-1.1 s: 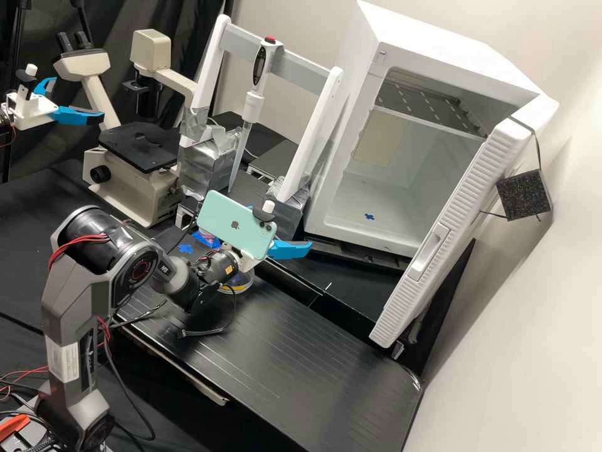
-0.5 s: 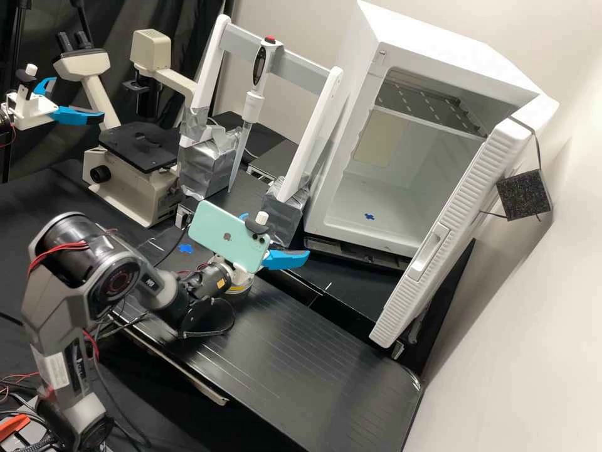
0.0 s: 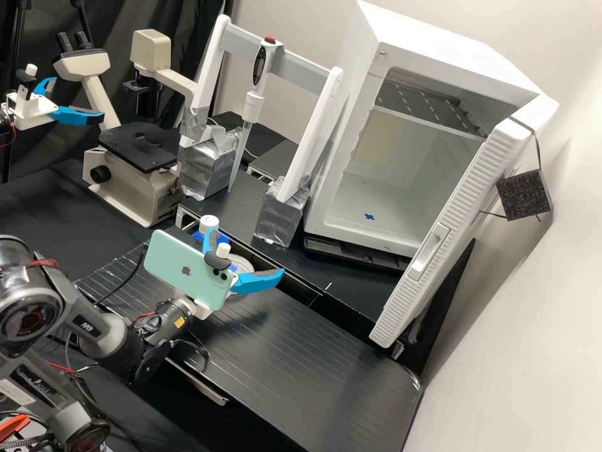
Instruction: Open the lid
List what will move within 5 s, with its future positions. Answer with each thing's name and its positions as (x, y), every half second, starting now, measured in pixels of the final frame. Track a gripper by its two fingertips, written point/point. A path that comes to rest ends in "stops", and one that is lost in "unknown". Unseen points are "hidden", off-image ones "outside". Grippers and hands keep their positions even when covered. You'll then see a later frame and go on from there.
robot's right gripper: (279, 271)/(228, 238) (273, 275)/(222, 243) (268, 276)/(216, 246) (263, 275)/(225, 254) (263, 277)/(226, 256) (262, 277)/(225, 256) (255, 267)/(214, 247) (260, 277)/(222, 257) (267, 283)/(215, 255) stops

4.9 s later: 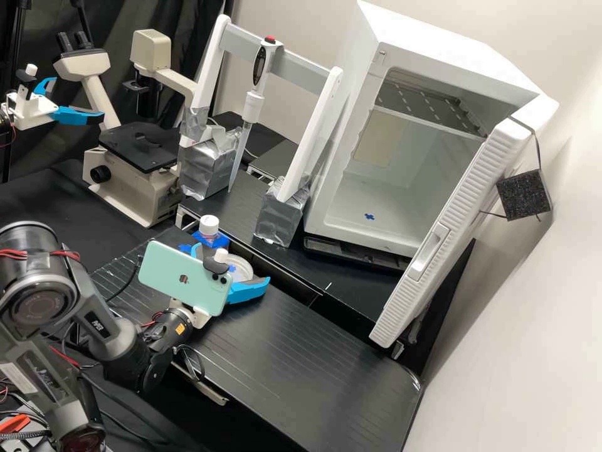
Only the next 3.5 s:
clear petri dish lid: (229, 270) (230, 271) (234, 271) (233, 269) (236, 270) (278, 303) (287, 308) (285, 306)
robot's right gripper: (267, 280)/(214, 252) (266, 279)/(228, 258) (266, 278)/(228, 257) (264, 277)/(226, 256) (263, 271)/(223, 249) (311, 327)/(281, 289) (315, 325)/(284, 289) (317, 332)/(273, 285)

